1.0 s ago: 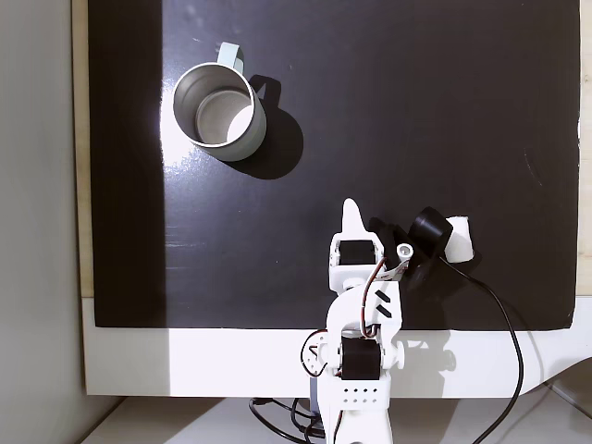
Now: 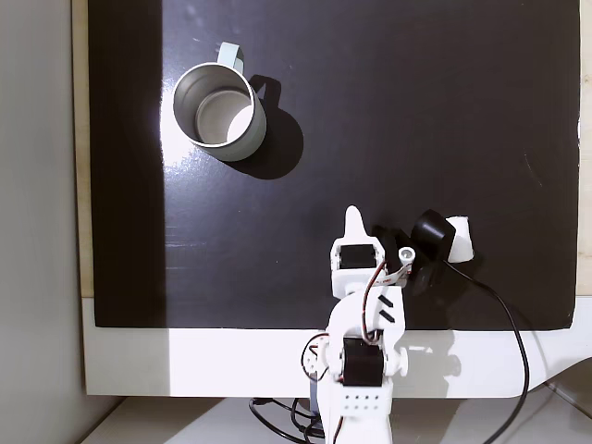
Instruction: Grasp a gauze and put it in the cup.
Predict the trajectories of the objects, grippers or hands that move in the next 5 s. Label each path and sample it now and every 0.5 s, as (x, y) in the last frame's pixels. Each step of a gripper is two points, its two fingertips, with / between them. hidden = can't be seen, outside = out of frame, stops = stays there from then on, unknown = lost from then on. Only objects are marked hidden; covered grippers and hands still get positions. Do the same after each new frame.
gripper: (357, 209)/(357, 209) (366, 215)/(366, 215) (424, 240)/(420, 233) (461, 258)/(435, 237) (466, 258)/(437, 238) (493, 261)/(468, 240) (482, 247)/(460, 225) (462, 246)/(440, 226) (469, 252)/(449, 231) (461, 253)/(447, 239) (461, 257)/(457, 252)

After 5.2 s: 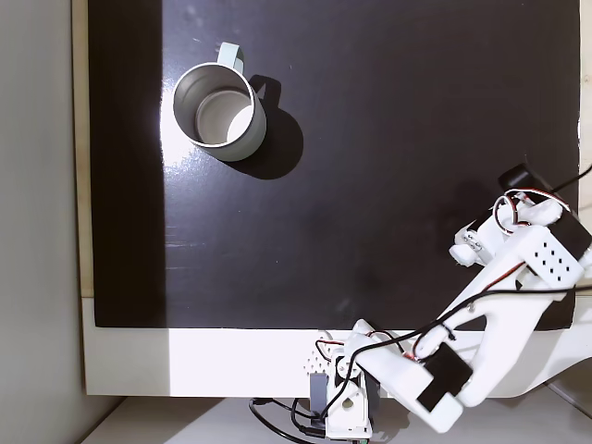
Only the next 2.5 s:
white gauze roll: (466, 246) (475, 238) hidden hidden hidden hidden
gripper: (467, 253)/(462, 247) (487, 232)/(482, 225) (470, 180)/(468, 172) (352, 123)/(350, 115) (240, 106)/(237, 98) (209, 108)/(205, 100)

